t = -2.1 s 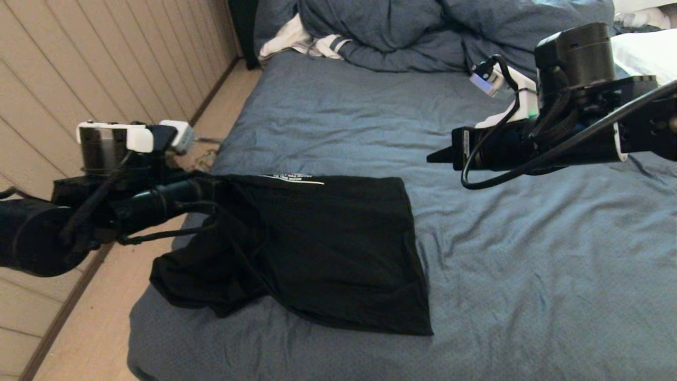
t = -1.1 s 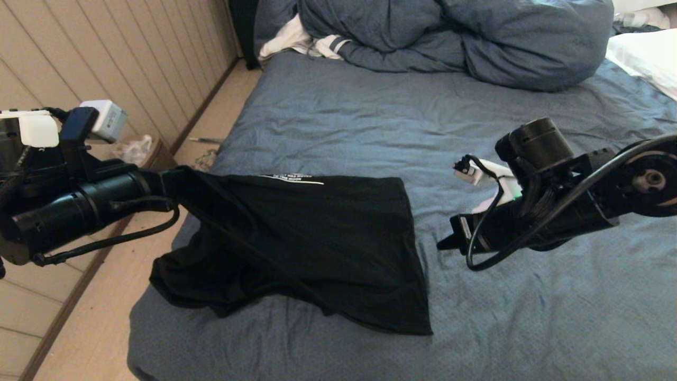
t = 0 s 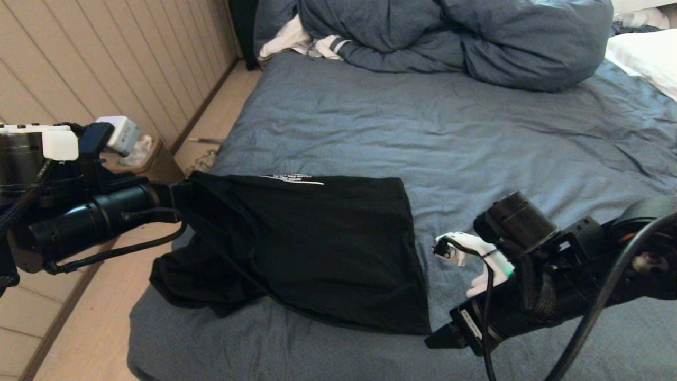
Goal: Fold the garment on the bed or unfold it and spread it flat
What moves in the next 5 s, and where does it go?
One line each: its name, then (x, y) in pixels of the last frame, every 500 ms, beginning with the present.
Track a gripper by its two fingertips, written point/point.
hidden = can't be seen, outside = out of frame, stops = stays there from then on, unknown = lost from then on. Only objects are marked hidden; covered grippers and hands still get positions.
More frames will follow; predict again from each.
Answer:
black T-shirt: (304, 250) (304, 250) (303, 250) (297, 243) (289, 231) (286, 213) (287, 212) (291, 224) stops
robot's left gripper: (187, 185)/(188, 185) (191, 186)/(191, 186) (192, 187)/(193, 187) (188, 174)/(189, 174) (183, 109)/(184, 109) (185, 65)/(185, 65) (196, 84)/(197, 84) (213, 120)/(214, 119) (196, 109)/(220, 107) (172, 101)/(214, 97) (145, 154)/(176, 143)
robot's right gripper: (425, 343)/(455, 318) (397, 333)/(433, 309) (403, 333)/(413, 325) (408, 310)/(409, 309) (395, 205)/(396, 204) (388, 144)/(390, 144) (392, 130)/(393, 130) (387, 150)/(388, 150) (377, 151)/(401, 148) (384, 148)/(421, 145) (421, 173)/(451, 173)

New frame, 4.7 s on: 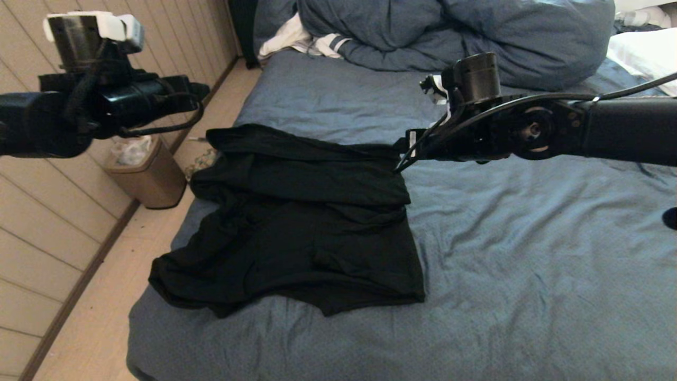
robot's left gripper: (160, 97)/(205, 90) (144, 192)/(167, 184) (163, 237)/(163, 237) (136, 265)/(161, 260) (140, 281)/(177, 272) (163, 283)/(190, 277) (180, 274)/(181, 274) (181, 273)/(181, 273) (181, 271)/(182, 270) stops
robot's right gripper: (392, 146)/(435, 145) (438, 202)/(457, 202) (452, 250)/(453, 250) (433, 259)/(457, 258) (422, 255)/(463, 254) (420, 257)/(468, 256) (417, 265)/(466, 263) (386, 277)/(434, 274) (374, 289)/(413, 285) (390, 285)/(392, 285) (394, 273)/(397, 273)

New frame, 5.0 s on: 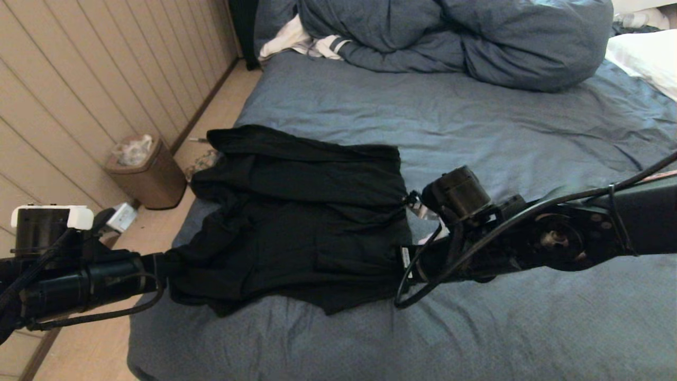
black T-shirt: (291, 224) (301, 243) (311, 263) (320, 281) stops
robot's left gripper: (182, 266)/(183, 265) (169, 301)/(170, 301) (159, 373)/(160, 373) outside outside outside (124, 376)/outside (188, 249)/(189, 249) (229, 195)/(230, 195) (234, 191)/(235, 191) (206, 196)/(207, 196)
robot's right gripper: (394, 273)/(397, 273) (437, 299)/(439, 299) (473, 345)/(476, 344) (493, 380)/(496, 379) outside outside/(506, 380) (460, 341)/(492, 333) (420, 225)/(422, 225) (385, 199)/(386, 199) (381, 190)/(382, 190) (398, 188)/(399, 188)

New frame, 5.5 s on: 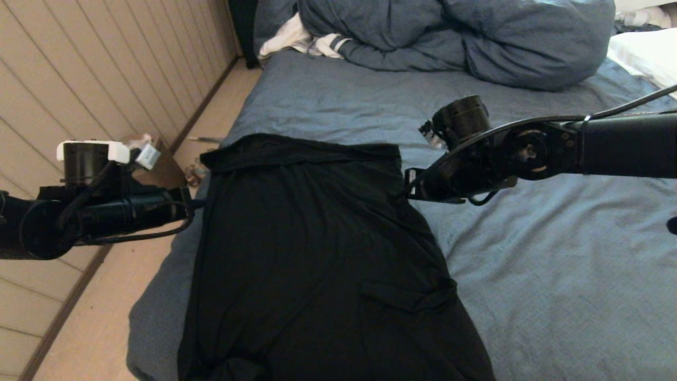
robot's left gripper: (202, 204)/(203, 204) (201, 242)/(202, 242) (203, 242)/(204, 242) (205, 247)/(206, 247) (205, 249)/(206, 249) stops
robot's right gripper: (407, 194)/(408, 194) (409, 250)/(410, 250) (400, 309)/(418, 301) (375, 339)/(416, 316) (369, 340)/(408, 317) (393, 329)/(394, 328) (420, 312)/(421, 311) (462, 309)/(464, 308) (399, 333)/(415, 319) (359, 356)/(394, 320) (359, 352)/(400, 311)

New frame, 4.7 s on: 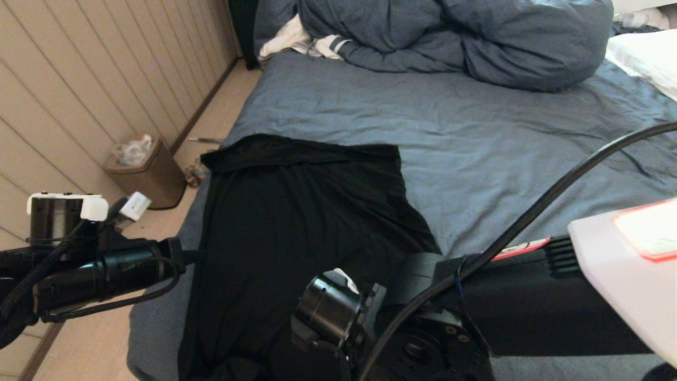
black T-shirt: (318, 285) (318, 285) (318, 285) (318, 285) (319, 285) (324, 285) (332, 286) (336, 287) stops
robot's left gripper: (206, 254)/(206, 253) (206, 255)/(206, 255) (208, 257)/(208, 256) (207, 257)/(208, 256) (208, 257)/(209, 256) (208, 257)/(208, 257) (207, 258)/(207, 258) (206, 259)/(207, 259) (206, 259)/(206, 258) (205, 263)/(206, 263) (184, 341)/(185, 341)
robot's right gripper: (355, 357)/(393, 318) (363, 346)/(405, 306) (367, 339)/(412, 297) (382, 333)/(405, 311) (399, 315)/(400, 314) (480, 291)/(482, 291) (555, 300)/(557, 299) (570, 298)/(579, 297) (544, 289)/(594, 283) (555, 268)/(558, 267) (537, 245)/(539, 245)

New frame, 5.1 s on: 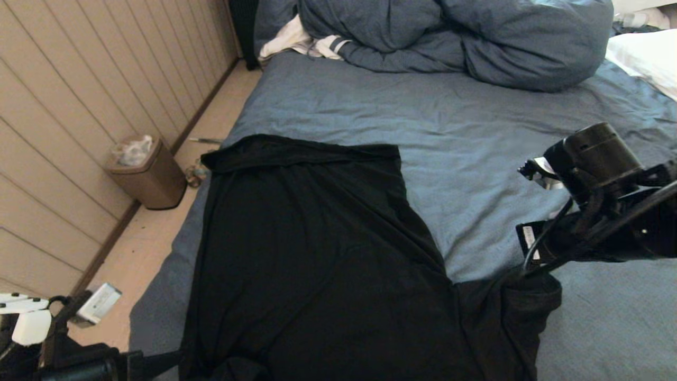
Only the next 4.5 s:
robot's left gripper: (181, 353)/(183, 353) outside outside (185, 370)/(224, 369) (200, 374)/(202, 374) (173, 365)/(174, 365) (144, 347)/(145, 347) (134, 340)/(157, 341) (124, 357)/(165, 362) outside
robot's right gripper: (531, 243)/(533, 243) (509, 249)/(511, 249) (501, 250)/(503, 250) (500, 251)/(502, 251) (501, 250)/(503, 250) (501, 250)/(503, 250) (500, 250)/(502, 249) (499, 251)/(501, 251) (498, 254)/(500, 254) (493, 253)/(494, 253)

